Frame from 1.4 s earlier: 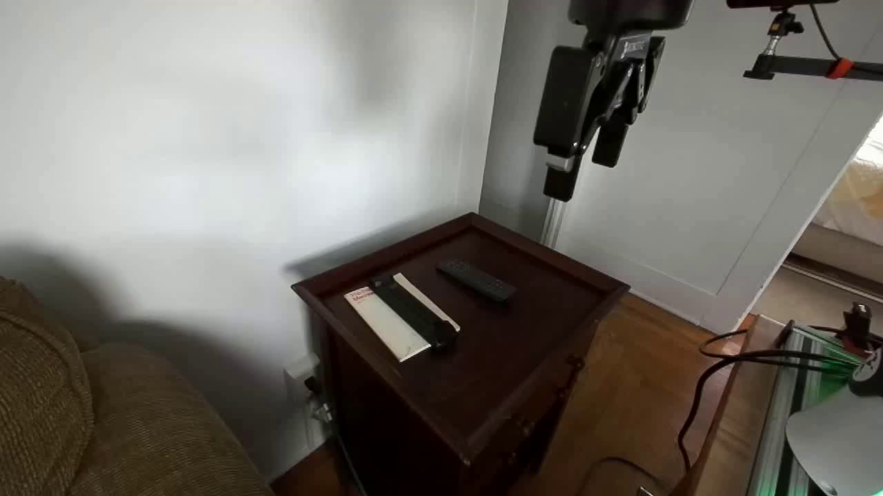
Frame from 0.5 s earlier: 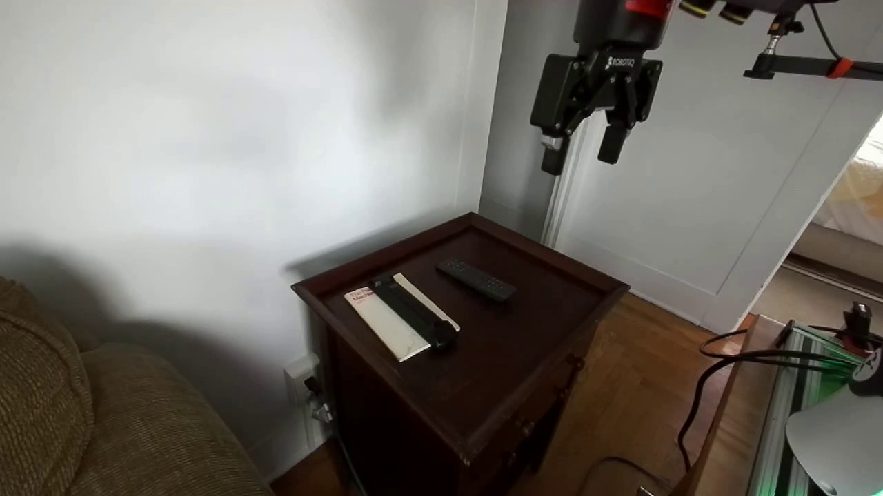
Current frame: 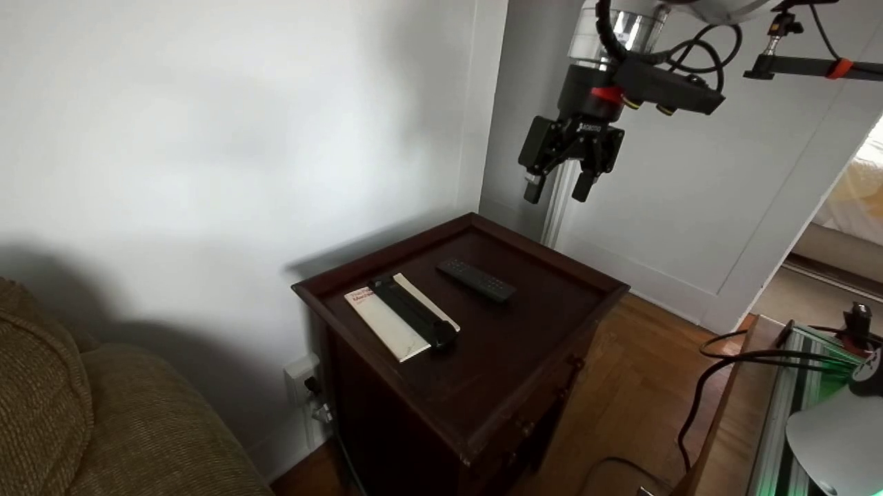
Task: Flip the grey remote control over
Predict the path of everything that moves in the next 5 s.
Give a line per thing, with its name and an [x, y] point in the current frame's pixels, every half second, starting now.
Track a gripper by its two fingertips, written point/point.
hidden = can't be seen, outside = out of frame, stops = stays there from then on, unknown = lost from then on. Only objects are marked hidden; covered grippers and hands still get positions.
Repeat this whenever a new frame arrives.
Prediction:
gripper: [575, 199]/[532, 200] [569, 205]/[527, 206] [563, 211]/[531, 214] [536, 234]/[509, 242] [518, 246]/[494, 257] [513, 257]/[490, 267] [501, 267]/[481, 277] [491, 273]/[474, 279] [485, 275]/[471, 279] stops

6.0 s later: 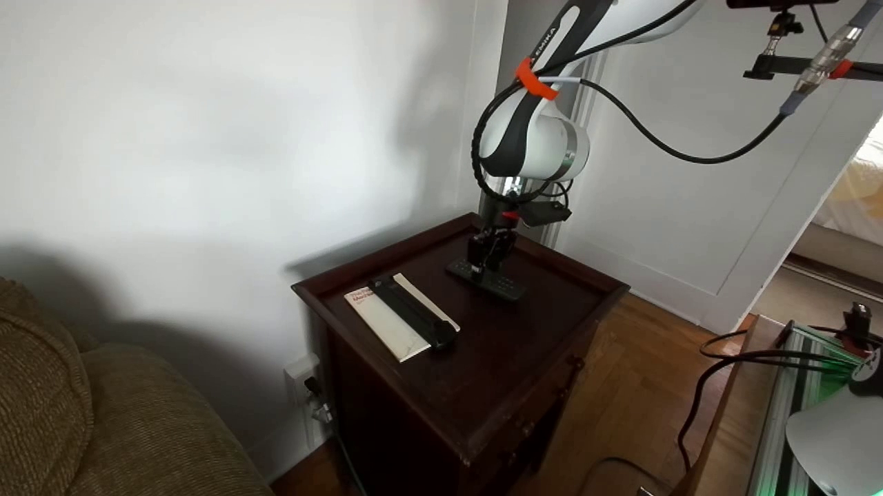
gripper: [490, 277]/[476, 282] [501, 276]/[479, 284] [507, 272]/[487, 278] [497, 275]/[484, 278] [491, 280]/[484, 280] [486, 275]/[482, 275] [485, 273]/[481, 273] [500, 262]/[494, 263] [506, 265]/[499, 267] [504, 265]/[497, 269] [499, 265]/[492, 271]

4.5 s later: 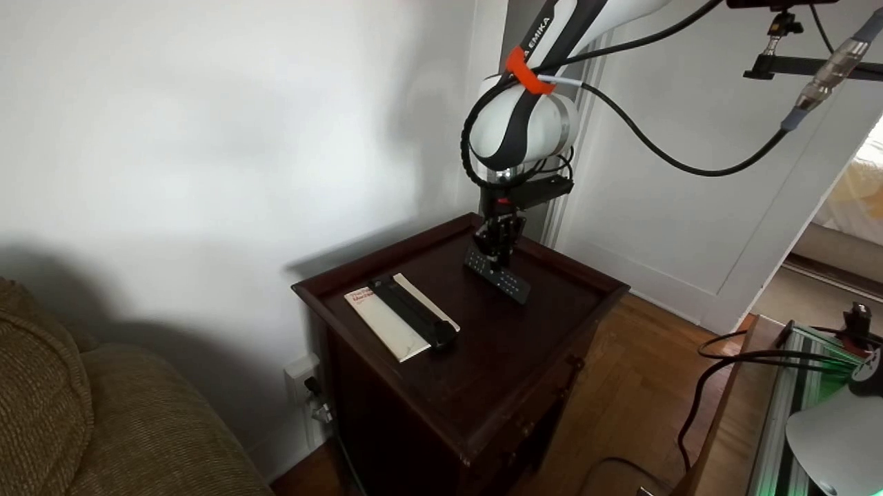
gripper: [504, 266]/[496, 270] [499, 265]/[492, 271] [493, 262]/[487, 269] [491, 261]/[485, 269] [488, 262]/[483, 270] [489, 259]/[484, 268] [493, 256]/[482, 277] [490, 244]/[470, 275] [481, 235]/[453, 257] [489, 226]/[458, 242] [501, 221]/[468, 232]

